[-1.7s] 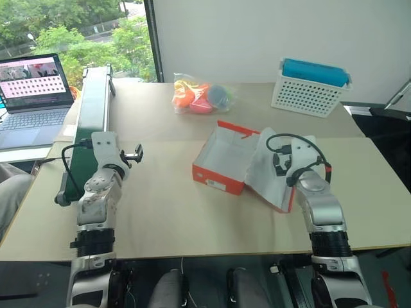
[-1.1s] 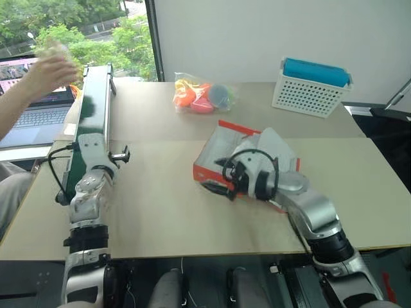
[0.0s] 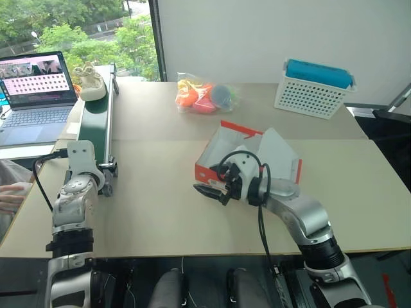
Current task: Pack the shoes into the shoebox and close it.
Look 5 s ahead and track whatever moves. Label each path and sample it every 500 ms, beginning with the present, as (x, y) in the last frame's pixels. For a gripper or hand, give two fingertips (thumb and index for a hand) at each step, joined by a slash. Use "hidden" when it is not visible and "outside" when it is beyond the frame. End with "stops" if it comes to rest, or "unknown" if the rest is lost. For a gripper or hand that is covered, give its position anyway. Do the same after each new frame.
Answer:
cream shoe: (91, 84) (87, 99) (83, 114) (82, 130) (83, 140) (89, 143) (128, 149) (151, 152) (150, 150) stops
left gripper: (73, 160)/(103, 160) (71, 152)/(102, 152) (69, 144)/(100, 144) (68, 144)/(98, 144) (71, 148)/(97, 148) (80, 150)/(99, 150) (119, 132)/(132, 132) (142, 135)/(156, 134) (145, 154)/(167, 153) (147, 151)/(170, 150) (147, 149)/(166, 148)
right gripper: (193, 185)/(209, 167) (196, 185)/(212, 167) (198, 184)/(215, 167) (199, 184)/(215, 167) (200, 183)/(216, 167) (200, 181)/(217, 166) (208, 166)/(227, 156) (213, 158)/(233, 153) (215, 161)/(235, 155) (219, 162)/(239, 156) (220, 163)/(240, 157)

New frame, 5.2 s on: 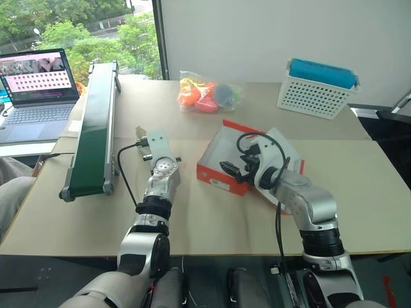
cream shoe: (152, 150) (152, 148) (152, 150) (152, 151) (151, 137) (149, 117) (164, 122) (182, 137) (189, 142) (192, 145) (195, 144)
left gripper: (150, 149)/(167, 148) (148, 141)/(166, 140) (150, 150)/(168, 148) (153, 151)/(170, 149) (152, 139)/(169, 137) (151, 124)/(168, 122) (166, 127)/(177, 128) (187, 141)/(194, 144) (193, 148)/(200, 151) (194, 149)/(202, 153) (194, 148)/(203, 155)
right gripper: (220, 162)/(240, 157) (219, 162)/(239, 156) (220, 162)/(241, 157) (222, 163)/(242, 157) (222, 163)/(243, 157) (222, 162)/(242, 157) (224, 147)/(235, 148) (210, 133)/(219, 146) (200, 128)/(212, 146) (197, 131)/(207, 145) (202, 134)/(208, 142)

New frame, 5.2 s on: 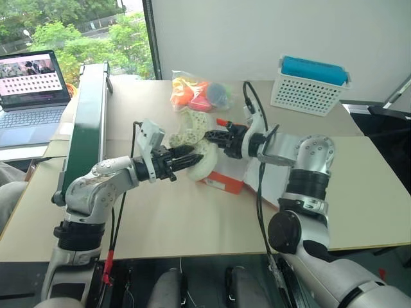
cream shoe: (197, 144) (237, 152) (244, 159) (240, 159) stops
cream shoe: hidden hidden hidden hidden hidden (48, 60) (84, 74) (95, 87) (92, 103) (88, 120) (86, 135)
left gripper: (194, 148)/(204, 156) (181, 152)/(190, 158) (179, 153)/(187, 160) (166, 148)/(176, 154) (130, 148)/(146, 152) (63, 163)/(93, 161) (63, 159)/(94, 156) (65, 158)/(96, 154) (67, 154)/(98, 152) (68, 149)/(98, 149) (69, 149)/(99, 150)
right gripper: (204, 135)/(208, 141) (244, 147)/(246, 152) (249, 150)/(253, 157) (228, 146)/(240, 142) (207, 155)/(226, 138) (209, 189)/(224, 169) (207, 189)/(222, 170) stops
human hand: outside outside outside outside outside (36, 78)/(52, 77) (15, 147)/(24, 151) (3, 169)/(7, 175) outside outside outside

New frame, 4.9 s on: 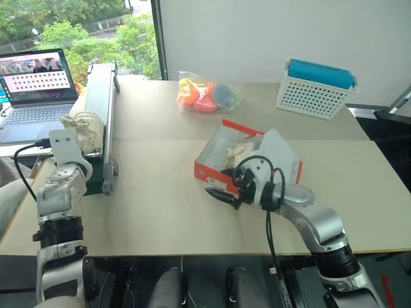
cream shoe: (86, 133) (85, 142) (89, 114) (179, 127) (192, 123) (197, 123) (204, 125) (214, 129) (224, 138) (220, 152) (220, 155)
left gripper: (67, 148)/(98, 148) (74, 152)/(101, 153) (92, 128)/(112, 124) (173, 142)/(191, 143) (183, 138)/(203, 138) (188, 139)/(208, 139) (194, 141)/(215, 144) (192, 146)/(212, 154) (185, 147)/(207, 163) (185, 148)/(207, 164) (188, 151)/(209, 167)
right gripper: (205, 189)/(220, 171) (205, 185)/(222, 167) (207, 176)/(225, 162) (203, 123)/(212, 135) (206, 124)/(215, 138) (207, 125)/(217, 140) (209, 124)/(217, 139) (219, 127)/(226, 137) (231, 135)/(236, 141) (227, 149)/(231, 154) (223, 149)/(227, 154)

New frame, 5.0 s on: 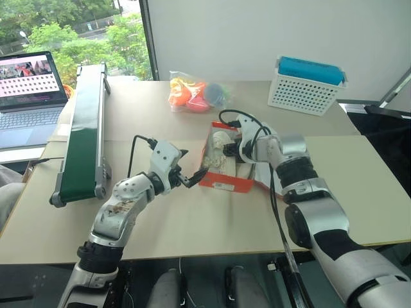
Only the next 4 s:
red shoebox with hinged lid: (250, 160) (254, 159) (253, 160) (256, 157) (259, 155) (250, 154) (232, 154) (232, 155) (235, 155)
left gripper: (188, 151)/(209, 167) (189, 153)/(207, 172) (186, 157)/(202, 180) (186, 158)/(200, 182) (186, 160)/(199, 184) (187, 159)/(199, 183) (187, 158)/(200, 182) (173, 152)/(191, 170) (153, 150)/(176, 159)
right gripper: (223, 149)/(227, 154) (219, 130)/(224, 133) (234, 175)/(239, 176) (260, 173)/(264, 175) (286, 172)/(290, 173) (267, 161)/(271, 163) (221, 144)/(224, 148) (218, 150)/(221, 153) (226, 148)/(229, 151)

